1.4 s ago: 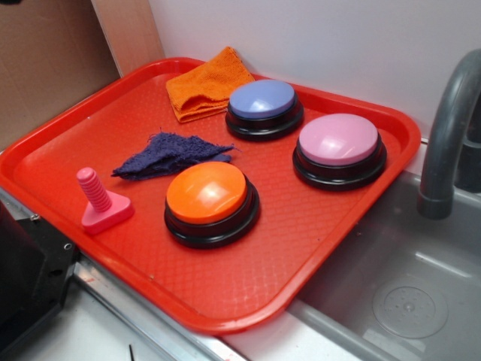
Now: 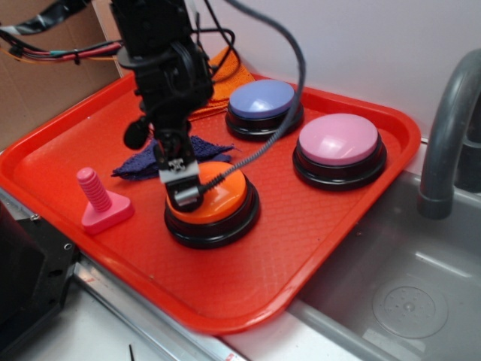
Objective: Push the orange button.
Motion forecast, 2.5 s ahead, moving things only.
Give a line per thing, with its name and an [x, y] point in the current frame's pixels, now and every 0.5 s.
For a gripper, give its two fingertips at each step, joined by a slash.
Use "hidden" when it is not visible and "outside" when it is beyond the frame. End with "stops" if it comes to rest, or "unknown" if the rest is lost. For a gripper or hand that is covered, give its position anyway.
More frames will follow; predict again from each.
robot's right gripper: [189, 155]/[200, 195] [200, 164]/[209, 205] [218, 170]/[226, 213] [208, 156]/[214, 201] [200, 135]/[207, 179] [190, 117]/[195, 161]

